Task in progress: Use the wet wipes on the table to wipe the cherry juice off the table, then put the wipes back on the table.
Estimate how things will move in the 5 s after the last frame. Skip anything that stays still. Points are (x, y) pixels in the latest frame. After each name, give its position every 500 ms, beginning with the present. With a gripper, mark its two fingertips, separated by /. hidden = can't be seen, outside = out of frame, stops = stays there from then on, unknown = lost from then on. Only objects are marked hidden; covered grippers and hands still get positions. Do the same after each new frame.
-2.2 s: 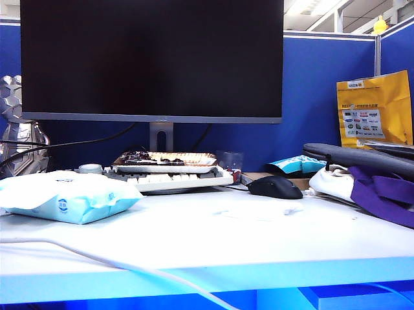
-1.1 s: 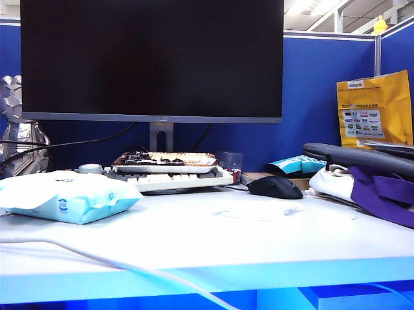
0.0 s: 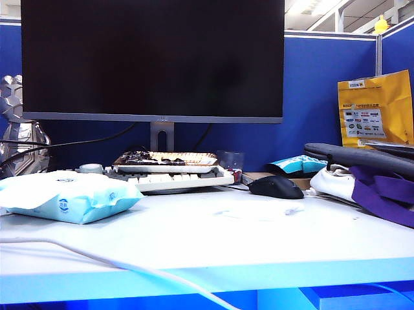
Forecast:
white wet wipe: (259, 210) (259, 210) (259, 210) (259, 210) (259, 210) (260, 210) (266, 206) (262, 189) (218, 177) (195, 191) (186, 195)
robot's right gripper: outside outside (283, 80)/(284, 80) (278, 162)/(279, 162) (258, 183)/(272, 188) (256, 200)/(270, 204) (272, 211)/(274, 211) (259, 170)/(261, 170) (217, 169)/(219, 170) (213, 176)/(214, 175) (207, 191)/(208, 191)

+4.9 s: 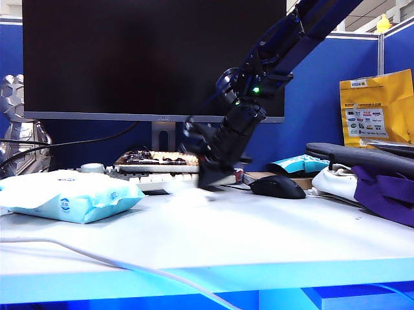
white wet wipe: (188, 194) (179, 200) (195, 195) (191, 199) (200, 197) (187, 200) (195, 197) (194, 197) (202, 195) (211, 194) (222, 192)
robot's right gripper: (197, 188)/(198, 188) (204, 197)/(205, 197) (207, 187)/(209, 187) (186, 198)/(187, 198) (221, 195)/(222, 195) (190, 184)/(192, 184) (204, 191)/(204, 191) (197, 189)/(198, 189) (220, 195)/(221, 194) (189, 200)/(190, 200) (228, 195)/(229, 195)

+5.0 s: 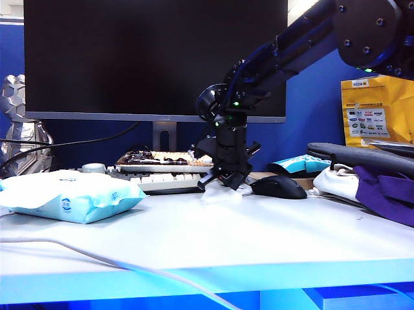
white wet wipe: (223, 192) (194, 196) (215, 193) (211, 193) (199, 195) (189, 199) (216, 197) (204, 199) (176, 205) (156, 209) (155, 210)
robot's right gripper: (226, 196)/(227, 195) (194, 200)/(195, 199) (181, 199)/(182, 199) (226, 196)/(227, 196) (193, 200)/(194, 200) (206, 200)/(207, 200) (234, 201)/(235, 200) (174, 210)/(175, 211) (214, 201)/(215, 200) (170, 210)/(171, 210) (189, 203)/(190, 203)

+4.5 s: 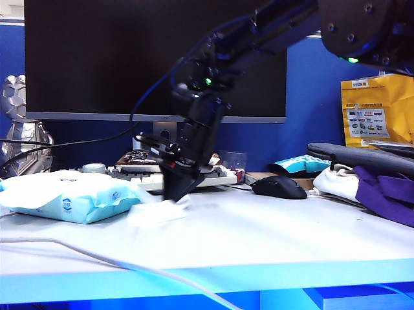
white wet wipe: (157, 209) (155, 210) (152, 210) (146, 210) (216, 200) (227, 199) (214, 201) (215, 203) (244, 199) (237, 199) (230, 199)
robot's right gripper: (168, 210)/(169, 210) (194, 202)/(195, 202) (190, 205)/(191, 205) (153, 210)/(154, 211) (224, 199)/(225, 198) (216, 197)/(217, 197) (250, 200)/(251, 200) (214, 209)/(215, 209) (196, 205)/(197, 205) (242, 201)/(243, 201) (219, 204)/(220, 204)

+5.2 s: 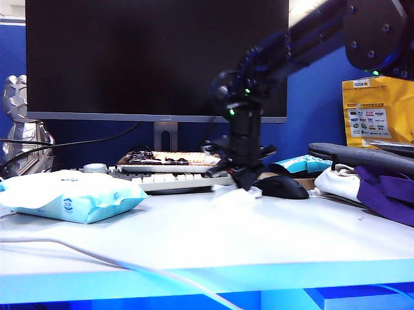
white wet wipe: (235, 196) (246, 198) (256, 201) (250, 198) (213, 201) (167, 206) (182, 202) (187, 206) (193, 210) (252, 199) (257, 113)
robot's right gripper: (240, 198)/(241, 198) (207, 202)/(208, 203) (263, 206)/(264, 205) (285, 207)/(286, 206) (191, 205)/(192, 206) (186, 201)/(187, 201) (221, 201)/(222, 201) (150, 219)/(151, 219) (228, 212)/(229, 212) (255, 195)/(257, 195) (255, 106)/(256, 106)

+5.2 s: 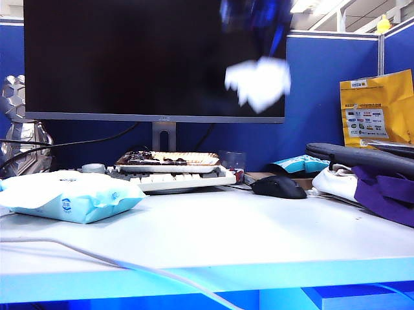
white wet wipe: (258, 83) (277, 23) (283, 0) hidden hidden (263, 59) (279, 122) (319, 192) (302, 217) (305, 222) (285, 223)
robot's right gripper: (262, 61)/(263, 60) outside outside outside outside outside (289, 107)/(290, 107) (323, 178)/(325, 177) (287, 201)/(288, 202) (326, 226)/(327, 225) (336, 216)/(338, 215)

